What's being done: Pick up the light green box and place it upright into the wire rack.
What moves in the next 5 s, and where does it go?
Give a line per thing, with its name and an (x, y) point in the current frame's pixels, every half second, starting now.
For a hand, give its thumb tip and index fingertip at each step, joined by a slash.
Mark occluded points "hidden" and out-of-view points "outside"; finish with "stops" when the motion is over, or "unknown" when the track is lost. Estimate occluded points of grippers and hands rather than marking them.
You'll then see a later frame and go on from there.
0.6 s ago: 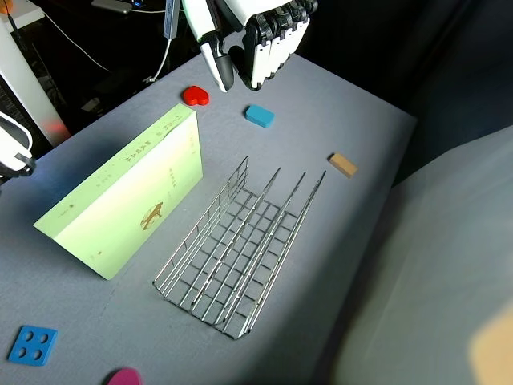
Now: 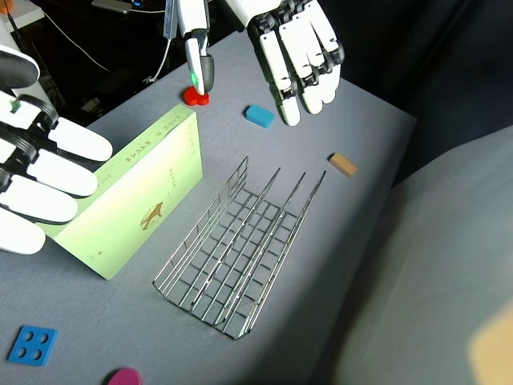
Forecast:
light green box: (125, 189) (125, 189) (125, 189) (125, 189) (125, 189) (116, 188) (107, 186) (102, 182) (122, 169) (171, 175) (190, 175)
left white robot hand: (35, 72)/(109, 151) (56, 104)/(142, 166) (76, 136)/(176, 181) (104, 148)/(187, 176) (114, 164)/(191, 180) (105, 157)/(179, 173) (97, 149)/(168, 166) (92, 136)/(163, 153) (113, 111)/(194, 123) (167, 122)/(249, 123) (176, 131)/(262, 124)
right white robot hand: (202, 93)/(293, 124) (217, 81)/(303, 109) (232, 70)/(313, 95) (237, 69)/(316, 92) (238, 70)/(315, 92) stops

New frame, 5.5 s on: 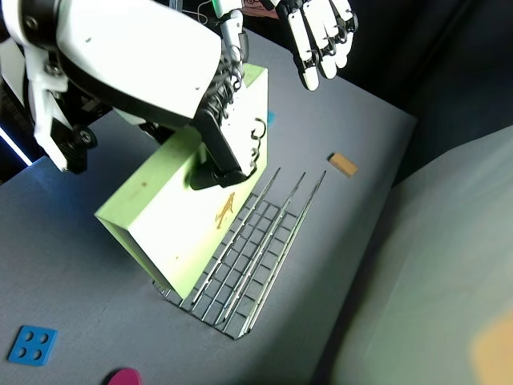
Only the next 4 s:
light green box: (192, 180) (202, 190) (208, 203) (212, 212) (212, 215) (213, 219) stops
left white robot hand: (176, 142)/(258, 132) (190, 162)/(263, 151) (197, 179)/(261, 176) (200, 191)/(261, 190) (196, 192)/(266, 192) (192, 194)/(271, 194) (176, 183)/(289, 181) (104, 136)/(224, 152) (8, 136)/(81, 185)
right white robot hand: (240, 68)/(312, 89) (240, 68)/(311, 89) (241, 67)/(311, 89) (241, 67)/(313, 89) (241, 67)/(313, 89) (241, 67)/(313, 88) (240, 67)/(313, 89) (216, 60)/(297, 87) (228, 52)/(277, 51)

